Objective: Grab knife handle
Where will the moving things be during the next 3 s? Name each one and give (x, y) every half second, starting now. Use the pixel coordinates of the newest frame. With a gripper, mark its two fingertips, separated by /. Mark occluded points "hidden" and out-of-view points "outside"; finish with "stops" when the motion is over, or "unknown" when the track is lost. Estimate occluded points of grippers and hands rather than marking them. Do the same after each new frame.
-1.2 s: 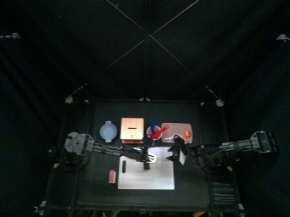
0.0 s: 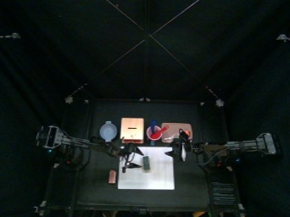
robot's left gripper: (141, 155)/(138, 165) (133, 148)/(131, 159) (132, 147)/(129, 159) (132, 145)/(130, 157) (132, 141)/(131, 152) (131, 139)/(130, 150) (129, 138)/(129, 148)
robot's right gripper: (166, 152)/(168, 144) (164, 156)/(164, 147) (162, 157)/(162, 147) (161, 149)/(163, 141) (169, 136)/(174, 133) (167, 130)/(174, 128) (163, 128)/(170, 127)

